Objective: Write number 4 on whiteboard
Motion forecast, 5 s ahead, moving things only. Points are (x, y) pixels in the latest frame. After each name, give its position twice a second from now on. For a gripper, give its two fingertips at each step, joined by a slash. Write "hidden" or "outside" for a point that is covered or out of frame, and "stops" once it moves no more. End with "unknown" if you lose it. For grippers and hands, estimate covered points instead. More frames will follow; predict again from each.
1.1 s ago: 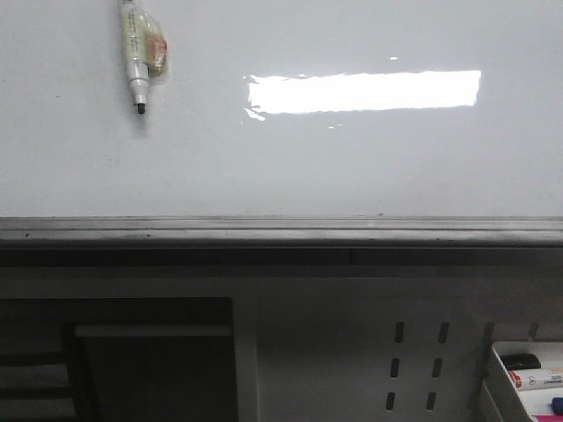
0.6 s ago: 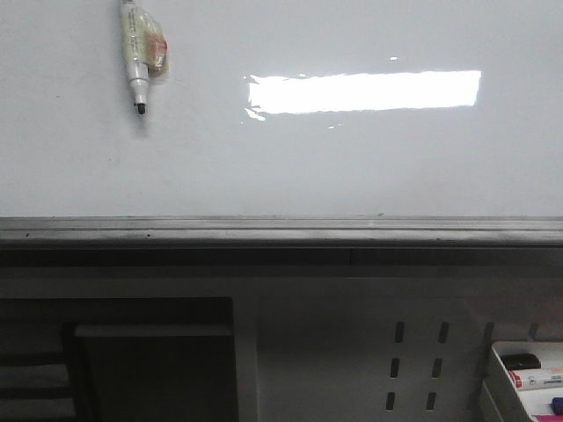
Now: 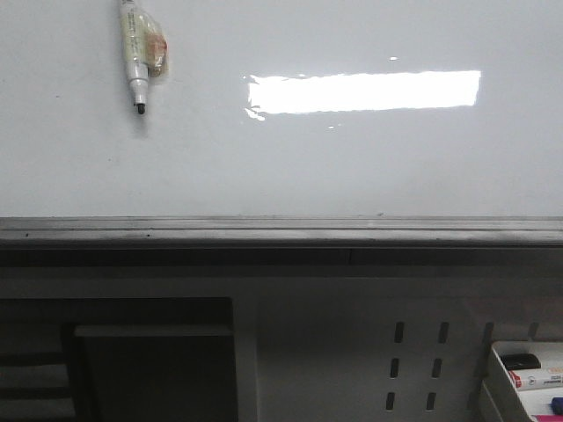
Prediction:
white marker with taped red magnet: (140, 49) (138, 49) (135, 49) (140, 49) (140, 49) (140, 49) (139, 47) (156, 48) (248, 70) (323, 73) (319, 68)
left gripper: outside outside outside outside (50, 31)/(107, 10) (110, 55)/(153, 40) (130, 57)/(151, 49) (150, 57)/(163, 55) (231, 92)/(243, 97) (300, 99)/(312, 106) (293, 92)/(305, 98)
right gripper: outside outside outside outside outside outside outside outside outside (388, 22)/(366, 0) (362, 51)/(335, 0)

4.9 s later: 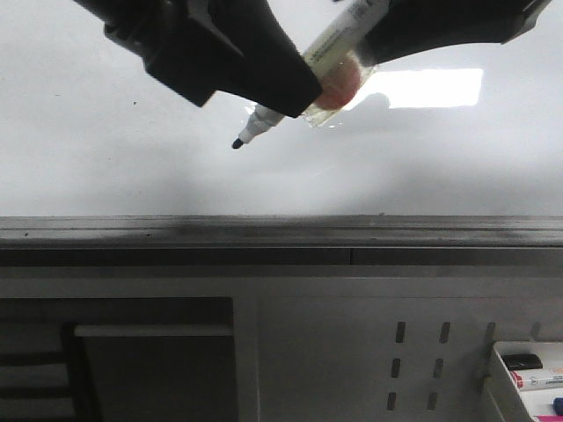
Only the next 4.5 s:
white marker with taped red magnet: (321, 70) (310, 61) (298, 51) (301, 25) (328, 8) (342, 1) (348, 1) (354, 0) (348, 46) (334, 29)
left gripper: (298, 95)/(311, 102) (272, 81)/(285, 82) (246, 67)/(260, 62) outside outside outside outside outside outside outside
right gripper: (363, 53)/(336, 0) (356, 42)/(332, 2) (349, 32)/(329, 4) (347, 11)/(335, 0) outside outside outside outside (375, 60)/(355, 42) outside

